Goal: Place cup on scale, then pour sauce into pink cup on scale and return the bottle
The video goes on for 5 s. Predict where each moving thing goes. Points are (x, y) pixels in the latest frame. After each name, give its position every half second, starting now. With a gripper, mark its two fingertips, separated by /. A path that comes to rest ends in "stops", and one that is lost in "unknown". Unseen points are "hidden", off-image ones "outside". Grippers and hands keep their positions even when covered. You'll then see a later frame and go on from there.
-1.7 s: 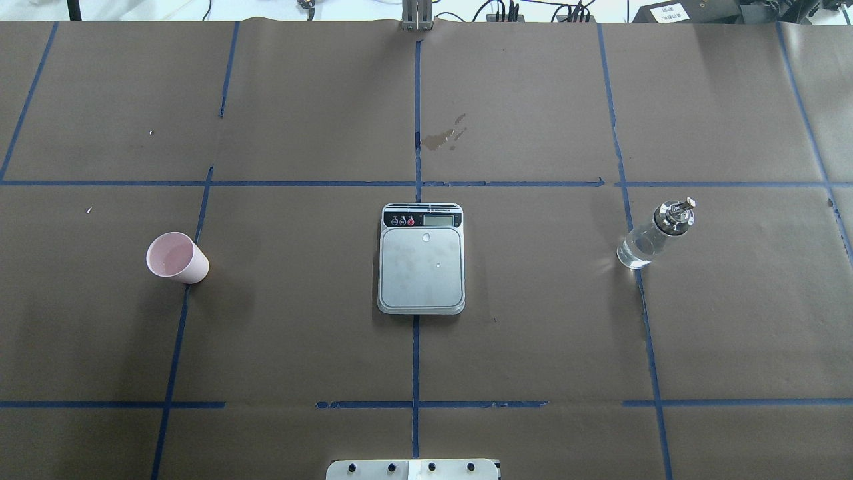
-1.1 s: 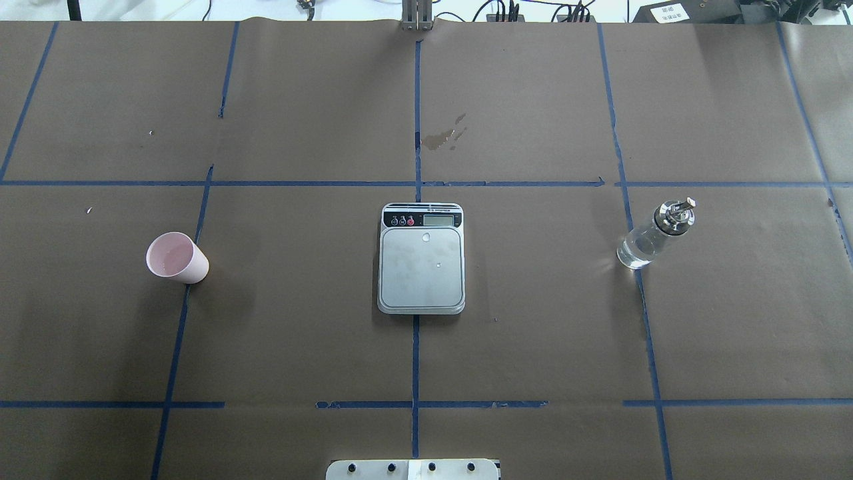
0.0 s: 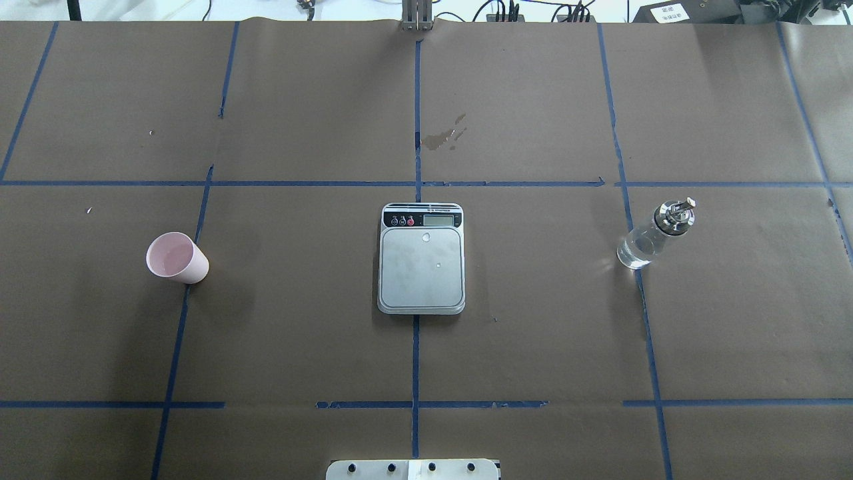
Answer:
pink cup: (177, 257) (177, 257) (177, 257) (177, 257) (177, 257) (177, 257) (179, 255) (184, 246) (193, 229) (234, 199) (334, 194)
left gripper: outside outside outside outside outside (176, 244)/(170, 249) (168, 248)/(163, 253) (162, 239)/(158, 243) (171, 222)/(167, 226) (218, 194)/(213, 198) (333, 186)/(327, 191)

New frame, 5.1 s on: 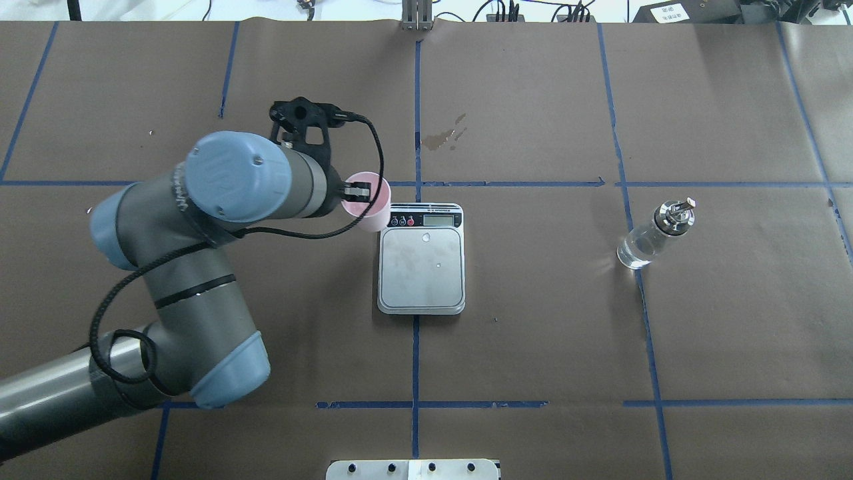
pink cup: (367, 201) (405, 228) (415, 237) (418, 242) stops
left gripper: (369, 191)/(364, 196) (411, 219)/(406, 224) (424, 228)/(419, 234) (430, 232)/(424, 238) (366, 185)/(361, 191) (301, 137)/(296, 144) outside outside outside outside outside
right gripper: outside outside outside outside outside outside outside (828, 167)/(842, 161) (737, 214)/(749, 205) (650, 266)/(676, 263) (611, 284)/(658, 281)

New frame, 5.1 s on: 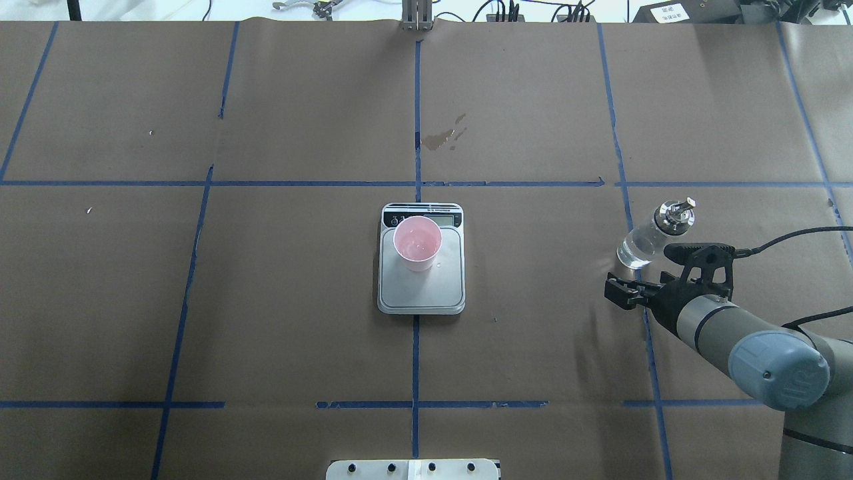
clear bottle with metal spout: (654, 235) (654, 235) (654, 235) (654, 235) (654, 235) (654, 235) (652, 233) (651, 222) (654, 195) (649, 180) (614, 176)
right gripper: (609, 281)/(662, 277) (614, 267)/(667, 264) (618, 257)/(669, 256) (619, 248)/(669, 248) (619, 239)/(669, 240) (620, 235)/(669, 236) (626, 233)/(665, 235) (629, 220)/(666, 224) (630, 193)/(670, 197) (627, 179)/(668, 183) (600, 179)/(638, 177)

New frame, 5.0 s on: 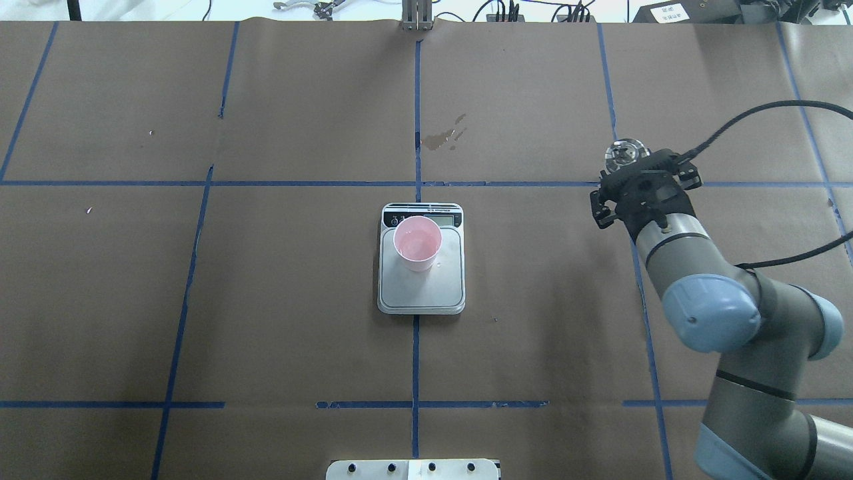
clear bottle with metal spout: (614, 176) (557, 189) (530, 198) (524, 196) (525, 189) (522, 186) (520, 183) stops
right gripper: (600, 179)/(638, 177) (551, 190)/(574, 174) (527, 201)/(539, 176) (518, 201)/(526, 174) (513, 196)/(520, 169) (509, 193)/(513, 167) stops

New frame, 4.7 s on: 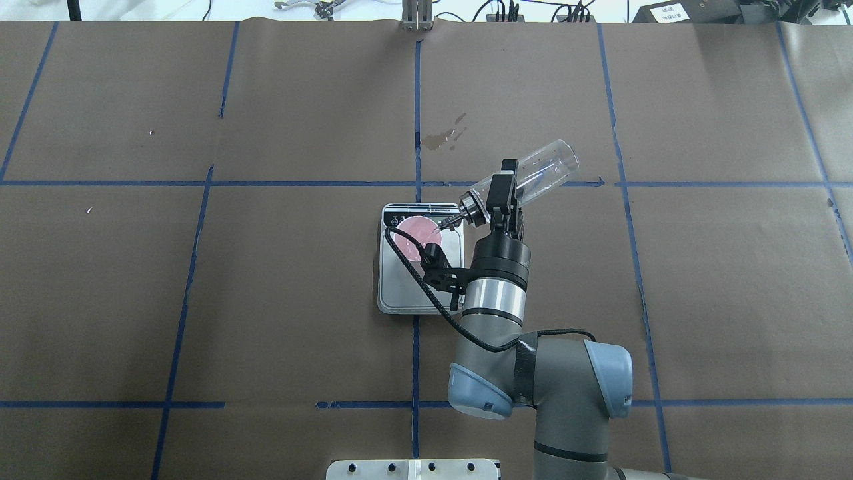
clear bottle with metal spout: (520, 181) (512, 183) (508, 185) (522, 191) (566, 200) (617, 211) (645, 221) (643, 229) (639, 237) (638, 241) (637, 244)
right gripper: (505, 188)/(510, 161) (504, 188)/(510, 161) (503, 189)/(520, 165) (509, 197)/(546, 183) (544, 205)/(586, 201) (593, 212)/(633, 215) (622, 219)/(660, 224) (620, 225)/(658, 231) (618, 234)/(655, 238) (614, 238)/(656, 241) (610, 240)/(657, 243)

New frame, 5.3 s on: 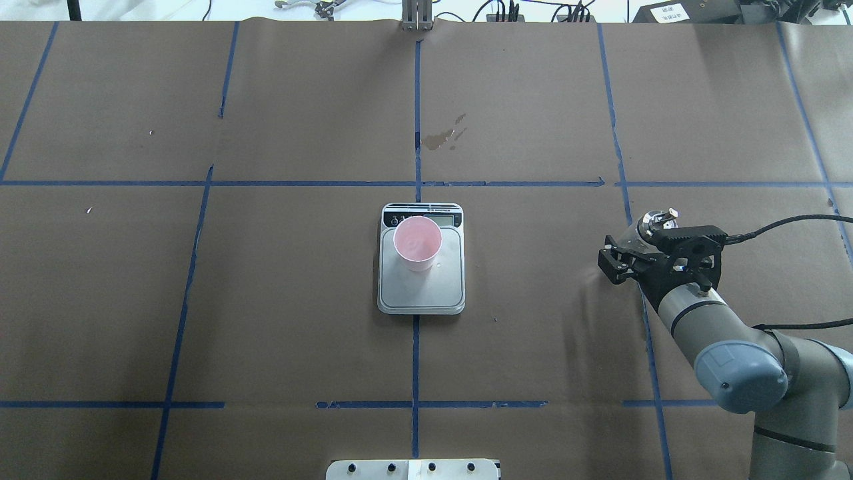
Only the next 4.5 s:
right gripper: (608, 241)/(658, 244) (603, 259)/(655, 259) (605, 280)/(658, 274) (628, 287)/(681, 274) (671, 278)/(725, 261) (714, 269)/(769, 247) outside outside outside outside

